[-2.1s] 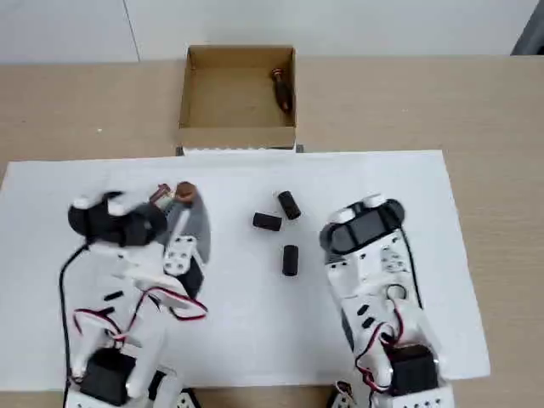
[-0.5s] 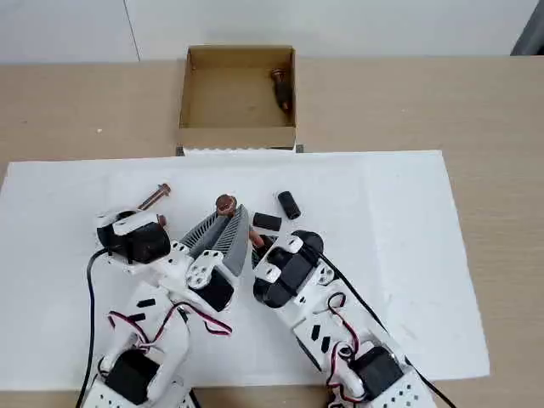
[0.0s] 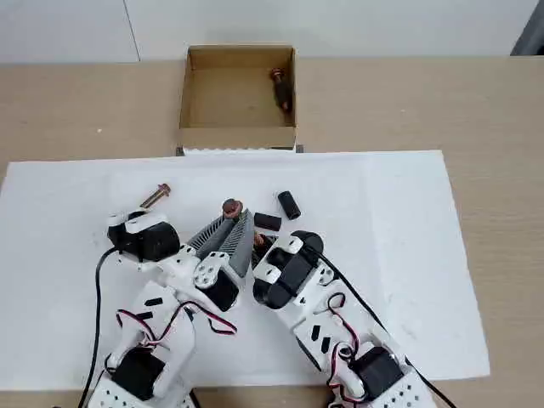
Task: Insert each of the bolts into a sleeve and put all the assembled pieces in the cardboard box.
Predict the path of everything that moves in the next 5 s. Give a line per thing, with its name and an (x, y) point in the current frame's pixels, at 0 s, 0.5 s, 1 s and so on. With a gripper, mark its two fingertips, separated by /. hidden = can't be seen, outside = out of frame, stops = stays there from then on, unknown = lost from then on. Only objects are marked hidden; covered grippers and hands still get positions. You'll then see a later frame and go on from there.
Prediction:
copper bolt: (246, 227) (265, 249) (270, 251) (275, 253) hidden hidden (289, 94) hidden hidden hidden hidden
black sleeve: (267, 250) (267, 251) (269, 250) (271, 250) hidden hidden (288, 97) hidden hidden hidden hidden
left gripper: (230, 215)/(247, 209) (247, 236)/(265, 233) (232, 219)/(249, 219) (217, 202)/(232, 206) (177, 216)/(187, 218) (166, 226)/(176, 227) stops
right gripper: (256, 254)/(273, 239) (257, 255)/(274, 240) (259, 255)/(276, 240) (261, 254)/(278, 241) (296, 246)/(313, 237) (304, 208)/(320, 201) (285, 121)/(301, 114) (274, 103)/(291, 95) (266, 104)/(283, 96) (262, 105)/(282, 96) (267, 105)/(289, 96)

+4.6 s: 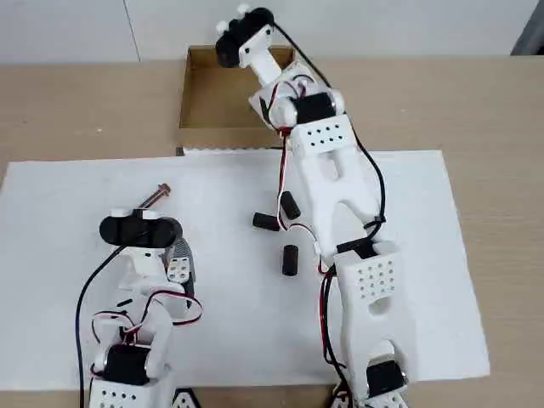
black sleeve: (289, 205) (289, 205) (289, 205) (289, 205) (289, 205) (289, 205) (289, 205) hidden hidden (358, 219) (352, 243)
left gripper: (165, 228)/(176, 229) (165, 228)/(176, 229) (165, 228)/(176, 229) (165, 228)/(176, 229) (165, 228)/(176, 229) (165, 228)/(176, 229) (165, 228)/(176, 229) (165, 228)/(176, 229) (165, 228)/(176, 229) (162, 229)/(173, 230) (139, 221)/(150, 222)
right gripper: (262, 105)/(284, 95) (268, 105)/(291, 96) (273, 122)/(295, 114) (277, 170)/(300, 163) (278, 201)/(302, 192) (276, 208)/(299, 199) (280, 208)/(297, 201) (282, 186)/(298, 180) (303, 169)/(321, 165) (349, 229)/(368, 227) (343, 252)/(361, 250)

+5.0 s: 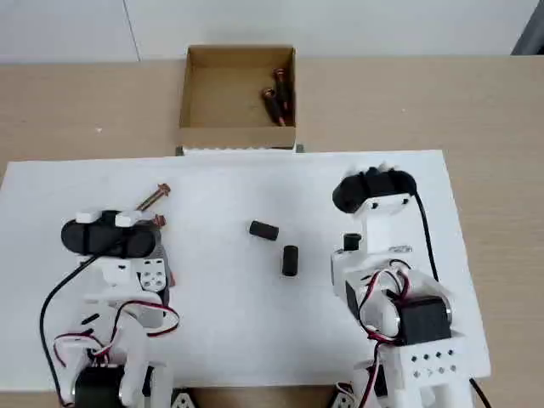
left gripper: (139, 221)/(150, 222) (122, 199)/(134, 198) (124, 163)/(138, 164) (146, 163)/(163, 167) (140, 172)/(159, 179) (138, 179)/(159, 188) (140, 188)/(160, 198) (143, 198)/(158, 207) (143, 188)/(156, 196) (151, 169)/(164, 176) (154, 167)/(167, 174)

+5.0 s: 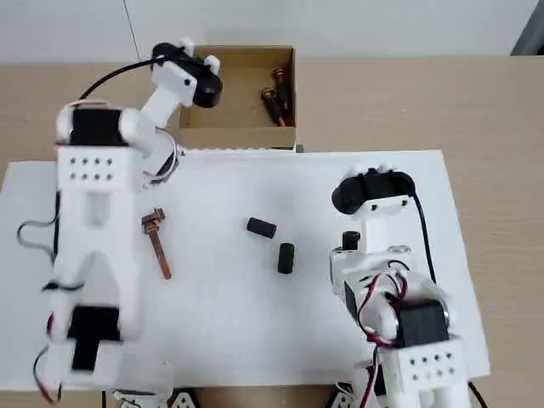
copper bolt: hidden (156, 184) hidden (152, 201) (186, 207) (211, 214) (225, 223) (231, 224) (238, 229) (247, 249) (256, 260)
black sleeve: (351, 241) hidden (350, 225) (298, 229) (255, 253) (249, 259) (254, 254) (256, 254) (256, 254) (254, 256) (255, 259)
left gripper: (154, 167)/(167, 174) (149, 183)/(164, 186) (145, 188)/(160, 187) (139, 193)/(156, 186) (167, 200)/(185, 190) (192, 206)/(211, 197) (207, 214)/(225, 206) (213, 214)/(232, 206) (220, 218)/(238, 211) (231, 238)/(249, 232) (229, 235)/(256, 245)
right gripper: (343, 251)/(360, 248) (344, 242)/(361, 239) (340, 232)/(359, 229) (287, 235)/(306, 227) (245, 260)/(264, 247) (241, 265)/(258, 251) (244, 259)/(261, 244) stops

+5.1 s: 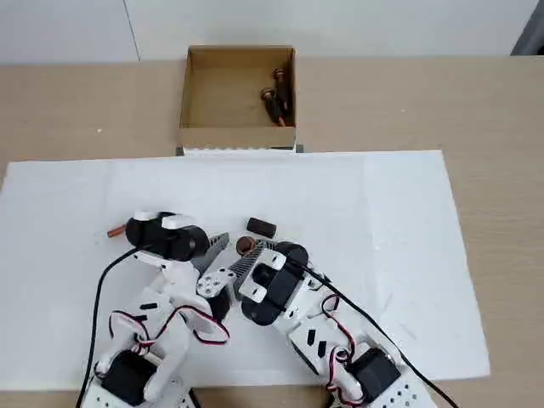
black sleeve: (256, 259) (255, 258) (269, 221) (283, 184) (298, 146) hidden hidden hidden hidden hidden hidden
left gripper: (228, 234)/(258, 247) (219, 218)/(232, 221) (201, 222)/(214, 224) (184, 225)/(195, 227) (166, 229)/(177, 229) (166, 229)/(177, 229) (166, 229)/(177, 229) (166, 229)/(177, 229) (165, 229)/(176, 229) (162, 229)/(173, 230) (151, 234)/(162, 235)
right gripper: (246, 260)/(264, 243) (246, 260)/(264, 243) (259, 224)/(278, 211) (273, 189)/(292, 178) (286, 153)/(306, 146) (268, 131)/(286, 123) (250, 110)/(266, 99) (246, 109)/(269, 97) (245, 114)/(272, 102) (255, 143)/(279, 131) (258, 177)/(280, 164)

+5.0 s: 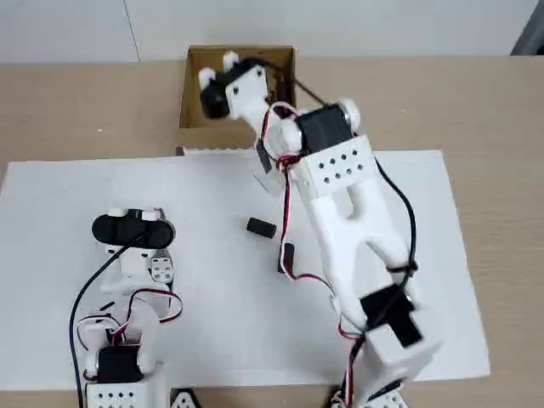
black sleeve: (262, 228) (262, 228) (262, 228) (261, 226) (260, 224) (259, 221) hidden hidden hidden (361, 246) (363, 246)
left gripper: (151, 234)/(162, 235) (151, 234)/(162, 235) (151, 234)/(162, 235) (151, 234)/(162, 235) (151, 234)/(162, 235) (151, 234)/(162, 235) (151, 234)/(162, 235) (151, 234)/(162, 235) (150, 234)/(161, 235) (144, 235)/(155, 236) (113, 213)/(126, 214)
right gripper: (258, 177)/(280, 164) (257, 207)/(274, 189) (257, 236)/(268, 213) (256, 235)/(266, 213) (255, 233)/(264, 213) (254, 225)/(262, 209) (250, 206)/(260, 191) (264, 210)/(277, 196) (318, 241)/(334, 233) (348, 252)/(366, 249) (354, 256)/(372, 254)

